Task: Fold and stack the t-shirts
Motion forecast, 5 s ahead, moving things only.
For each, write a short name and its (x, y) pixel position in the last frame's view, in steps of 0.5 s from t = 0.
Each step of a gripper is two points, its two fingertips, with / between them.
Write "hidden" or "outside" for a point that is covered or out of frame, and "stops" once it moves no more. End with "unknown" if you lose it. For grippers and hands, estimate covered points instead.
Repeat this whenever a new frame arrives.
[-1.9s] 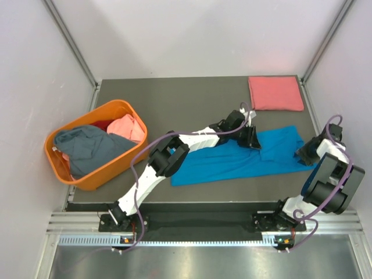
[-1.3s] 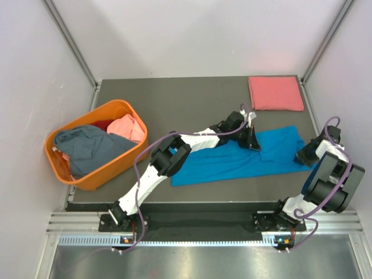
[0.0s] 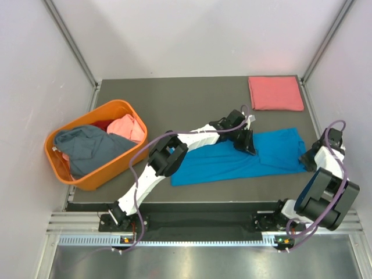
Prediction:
blue t-shirt: (240, 158) (240, 158) (240, 158) (240, 158) (240, 158) (238, 157) (236, 157) (234, 158) (233, 157) (229, 157) (219, 157)
robot's left gripper: (254, 154)/(256, 154) (226, 132)/(229, 132) (178, 132)/(182, 132) (169, 140)/(174, 141) (172, 140)/(172, 140) (169, 141)/(169, 141) (166, 142)/(166, 142) (166, 143)/(166, 143) (165, 143)/(165, 143) (162, 147)/(162, 147) (157, 158)/(157, 158)
robot's right gripper: (302, 165)/(304, 168) (303, 158)/(307, 165) (308, 153)/(312, 161) (302, 147)/(307, 155) (299, 145)/(304, 153) (289, 127)/(295, 134) (286, 121)/(290, 126) (283, 124)/(287, 129) (285, 128)/(286, 129) (278, 123)/(278, 123) (258, 112)/(258, 112)

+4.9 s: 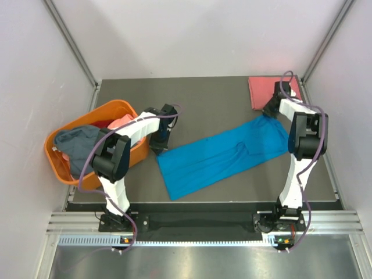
blue t-shirt: (222, 158) (211, 157) (201, 155) (200, 151) (198, 146) stops
robot's left gripper: (158, 155)/(158, 155) (153, 169)/(153, 169) (151, 179)/(151, 179) (154, 186)/(154, 186) (158, 186)/(158, 186) (156, 181)/(159, 182) (159, 158)/(164, 159) (161, 160)/(166, 161) stops
robot's right gripper: (263, 115)/(263, 115) (238, 105)/(238, 105) (215, 100)/(215, 100) (202, 95)/(202, 95) (202, 87)/(202, 87) (202, 83)/(207, 86) (249, 72)/(250, 72) (246, 103)/(246, 103) (250, 96)/(250, 96) (253, 101)/(253, 101) (256, 104)/(256, 104)

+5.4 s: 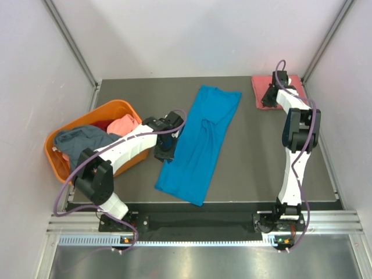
blue t-shirt: (199, 145) (199, 145) (199, 145) (199, 145) (199, 145) (205, 143) (212, 141) stops
robot's left gripper: (164, 161)/(169, 162) (179, 165)/(183, 166) (198, 191)/(201, 193) (201, 200)/(205, 203) (203, 201)/(203, 201) (219, 199)/(219, 199) (232, 190)/(235, 192) (221, 178)/(224, 180) (188, 171)/(190, 172) (185, 181)/(187, 181) (181, 179)/(183, 180)
robot's right gripper: (265, 106)/(265, 106) (263, 101)/(265, 103) (246, 98)/(250, 101) (235, 99)/(239, 102) (235, 97)/(237, 98) (234, 89)/(234, 89) (235, 83)/(238, 86) (260, 83)/(265, 87) (238, 131)/(238, 131) (212, 153)/(212, 153) (204, 167)/(204, 167)

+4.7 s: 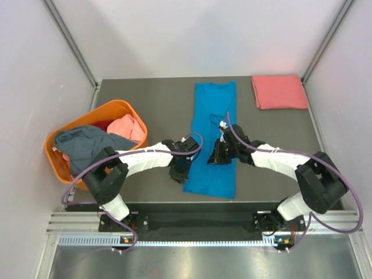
robot's left gripper: (181, 182)/(183, 183) (191, 178)/(193, 178) (184, 190)/(186, 190) (185, 182)/(188, 183) (178, 181)/(184, 182) (178, 189)/(184, 190) (181, 191)/(183, 191) (178, 191)/(183, 192) (185, 192)/(185, 192) (188, 196)/(188, 196) (196, 178)/(196, 178)
robot's right gripper: (208, 162)/(208, 162) (202, 170)/(202, 170) (202, 174)/(202, 174) (203, 173)/(203, 173) (214, 176)/(217, 176) (228, 189)/(233, 190) (233, 194)/(235, 195) (235, 194)/(235, 194) (236, 194)/(236, 194) (241, 195)/(241, 195) (239, 186)/(239, 186)

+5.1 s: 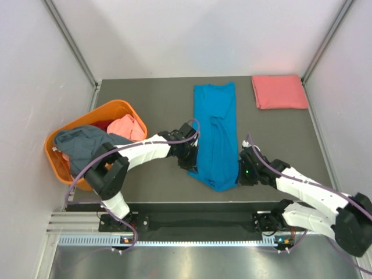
blue t-shirt: (214, 136) (214, 126) (214, 121) (214, 118) (214, 117) (214, 117) (214, 117) (214, 120) (215, 126) (215, 132) (215, 133)
robot's left gripper: (197, 172)/(197, 172) (204, 146)/(204, 146) (199, 128)/(199, 128) (199, 119)/(199, 119) (195, 117)/(195, 117) (185, 110)/(188, 110) (190, 137)/(193, 137) (192, 148)/(192, 148) (191, 157)/(191, 157) (187, 164)/(188, 164) (198, 144)/(199, 144)
robot's right gripper: (237, 181)/(237, 181) (231, 148)/(231, 148) (227, 126)/(227, 126) (232, 117)/(232, 117) (235, 118)/(235, 118) (234, 109)/(238, 109) (235, 137)/(240, 138) (235, 146)/(237, 147) (239, 156)/(239, 156) (244, 162)/(247, 163) (238, 145)/(238, 145)

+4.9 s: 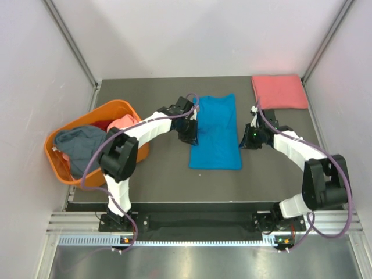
blue t-shirt: (215, 133) (215, 133) (215, 133) (215, 133) (215, 133) (215, 133) (215, 133) (216, 133) (218, 136) (220, 142) (221, 143)
robot's left gripper: (197, 145)/(198, 145) (200, 133)/(201, 133) (198, 133)/(200, 133) (194, 137)/(197, 137) (184, 163)/(187, 163) (189, 168)/(193, 167) (190, 170)/(193, 169) (193, 169)/(193, 169) (195, 169)/(195, 169) (198, 179)/(198, 179) (199, 163)/(199, 163)
robot's right gripper: (240, 147)/(240, 147) (232, 133)/(232, 133) (233, 131)/(233, 131) (235, 124)/(241, 125) (240, 160)/(247, 163) (239, 165)/(244, 167) (239, 166)/(242, 167) (239, 167)/(240, 167) (248, 165)/(248, 165) (254, 171)/(254, 171) (257, 159)/(257, 159)

